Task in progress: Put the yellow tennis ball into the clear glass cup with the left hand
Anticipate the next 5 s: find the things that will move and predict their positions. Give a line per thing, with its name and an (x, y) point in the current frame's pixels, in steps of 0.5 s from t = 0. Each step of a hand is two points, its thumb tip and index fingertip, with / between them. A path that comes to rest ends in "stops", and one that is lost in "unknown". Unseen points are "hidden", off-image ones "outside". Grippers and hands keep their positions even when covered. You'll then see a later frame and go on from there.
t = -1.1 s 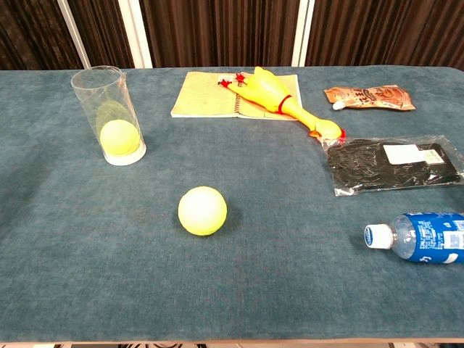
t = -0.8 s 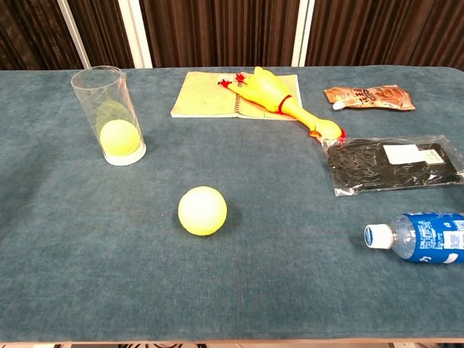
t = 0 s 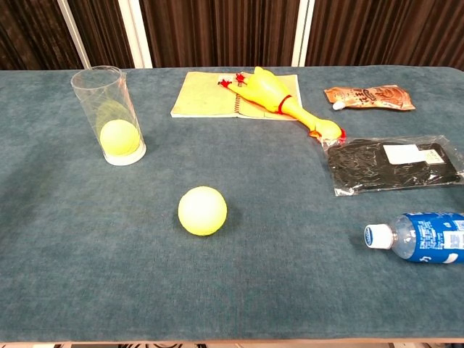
yellow tennis ball: (202, 211) (202, 211) (202, 211) (202, 211) (202, 211) (202, 211) (199, 217) (191, 149) (154, 31) (75, 5) (67, 33)
left robot hand: outside outside (29, 164)/(98, 73) (96, 216)/(169, 142) (153, 236)/(220, 171) (173, 241)/(231, 193) (177, 231)/(217, 202) (171, 167)/(207, 130) (132, 56)/(168, 11) (58, 14)/(88, 2) (55, 57)/(72, 10)

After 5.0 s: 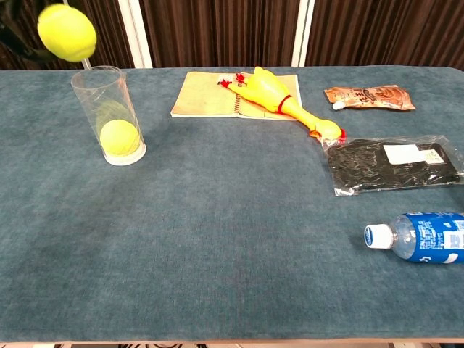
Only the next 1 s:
yellow tennis ball: (67, 33) (88, 56) (107, 109)
left robot hand: (55, 57)/(72, 10) (75, 77)/(93, 33) (65, 78)/(92, 28)

